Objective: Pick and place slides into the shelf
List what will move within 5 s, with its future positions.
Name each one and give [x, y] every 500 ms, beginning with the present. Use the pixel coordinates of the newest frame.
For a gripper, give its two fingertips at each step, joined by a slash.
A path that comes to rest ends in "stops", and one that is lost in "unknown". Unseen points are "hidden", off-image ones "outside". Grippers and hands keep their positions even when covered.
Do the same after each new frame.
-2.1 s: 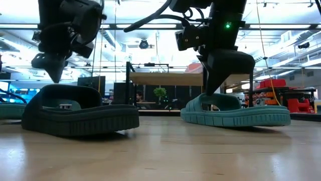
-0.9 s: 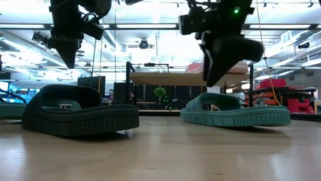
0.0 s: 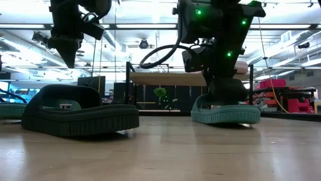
green slide sandal: [225, 111] [209, 51] [182, 32] [177, 54] [178, 61] [180, 64] [182, 67] stops
robot's right gripper: [209, 102]/[208, 101] [188, 62]/[188, 62] [175, 21]/[175, 20] [176, 48]/[176, 48] [173, 60]/[173, 59] [178, 63]/[178, 61] [181, 62]/[182, 55] [178, 48]/[181, 43] [180, 59]/[182, 55] [182, 61]/[185, 58] [178, 58]/[180, 54]

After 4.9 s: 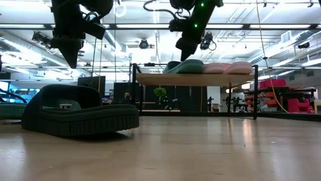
green slide sandal: [184, 67] [184, 67] [184, 67] [185, 67] [191, 67] [193, 67] stops
green slide sandal: [36, 110] [36, 110] [36, 110] [36, 110] [36, 110] [36, 110] [36, 110] [36, 110] [41, 110] [49, 110] [46, 111]
wooden shelf with black frame: [195, 88] [195, 88] [195, 88] [196, 88] [201, 88] [205, 88] stops
robot's left gripper: [74, 69]/[74, 69] [75, 69]/[75, 69] [83, 70]/[83, 70] [86, 70]/[86, 71] [86, 70]/[86, 71] [86, 70]/[86, 71] [82, 74]/[79, 76] [52, 93]/[45, 99] [64, 94]/[62, 99] [64, 96]/[64, 96] [63, 96]/[63, 96]
robot's right gripper: [182, 60]/[184, 57] [158, 46]/[158, 46] [161, 55]/[161, 55] [162, 65]/[162, 65] [175, 67]/[175, 67] [175, 64]/[175, 63] [175, 34]/[176, 34] [191, 6]/[190, 9] outside/[193, 3] outside outside

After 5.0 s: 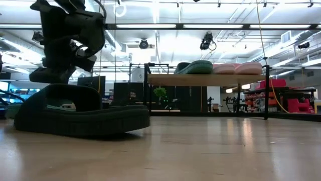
green slide sandal: [46, 111] [91, 51] [131, 24] [156, 39] [162, 55] [163, 58] [162, 61] stops
robot's left gripper: [63, 96]/[63, 96] [99, 49]/[99, 49] [134, 15]/[134, 15] [153, 32]/[153, 33] [157, 50]/[158, 50] [158, 50]/[159, 50] [158, 50]/[163, 51] [155, 51]/[161, 53] [158, 53]/[163, 54] [160, 67]/[166, 68] [160, 65]/[166, 67]
robot's right gripper: outside outside/[192, 3] [201, 5]/[200, 8] [202, 7]/[202, 10] [206, 10]/[206, 13] [209, 12]/[208, 14] [209, 12]/[208, 14] [209, 12]/[208, 14] [209, 12]/[208, 14] [211, 10]/[210, 13] [211, 10]/[210, 12]

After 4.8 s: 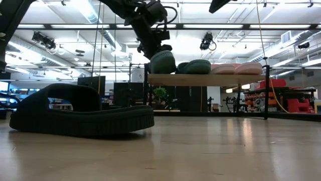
green slide sandal: [193, 67] [195, 67] [195, 66] [195, 66] [195, 66] [195, 66] [195, 66] [197, 66] stops
green slide sandal: [162, 62] [164, 63] [164, 62] [164, 62] [164, 62] [164, 62] [164, 62] [167, 64] stops
robot's left gripper: [160, 66]/[166, 68] [163, 58]/[169, 60] [164, 52]/[170, 55] [158, 24]/[162, 25] outside outside outside outside stops
robot's right gripper: [211, 9]/[210, 12] [211, 9]/[210, 12] [211, 11]/[211, 14] [209, 29]/[209, 30] [171, 22]/[173, 22] [173, 34]/[173, 34] [161, 55]/[161, 55] [166, 68]/[166, 68] [174, 64]/[174, 64] [174, 69]/[174, 69] [173, 73]/[173, 73]

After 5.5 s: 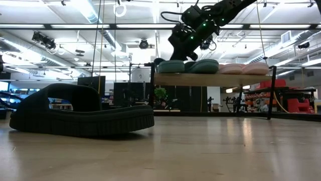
robot's left gripper: [130, 0]/outside [130, 0]/outside outside outside outside [132, 10]/[136, 9] [146, 45]/[149, 44] [158, 60]/[161, 58] [161, 75]/[164, 74] [158, 76]/[162, 75] [157, 77]/[160, 76]
robot's right gripper: [173, 73]/[173, 73] [177, 52]/[177, 52] [171, 57]/[171, 57] [169, 65]/[169, 65] [171, 72]/[171, 72] [172, 78]/[172, 78] [172, 78]/[172, 78] [172, 78]/[172, 78] [172, 78]/[172, 78] [171, 77]/[171, 77] [177, 54]/[177, 54]

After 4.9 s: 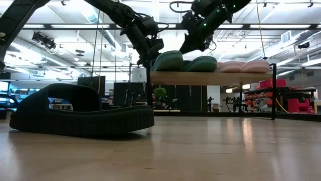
robot's left gripper: [156, 77]/[160, 76] [156, 78]/[160, 76] [158, 70]/[161, 68] [163, 64]/[166, 63] [163, 64]/[166, 62] [163, 63]/[167, 62] [163, 63]/[167, 62] [162, 60]/[165, 59] [152, 43]/[155, 40] [138, 31]/[139, 23] [119, 32]/[122, 19]
robot's right gripper: [176, 54]/[176, 54] [171, 69]/[171, 69] [171, 74]/[171, 74] [165, 67]/[165, 67] [166, 62]/[166, 62] [174, 77]/[174, 77] [171, 80]/[171, 80] [171, 48]/[171, 48] [192, 28]/[192, 29] outside [252, 13]/[245, 19]

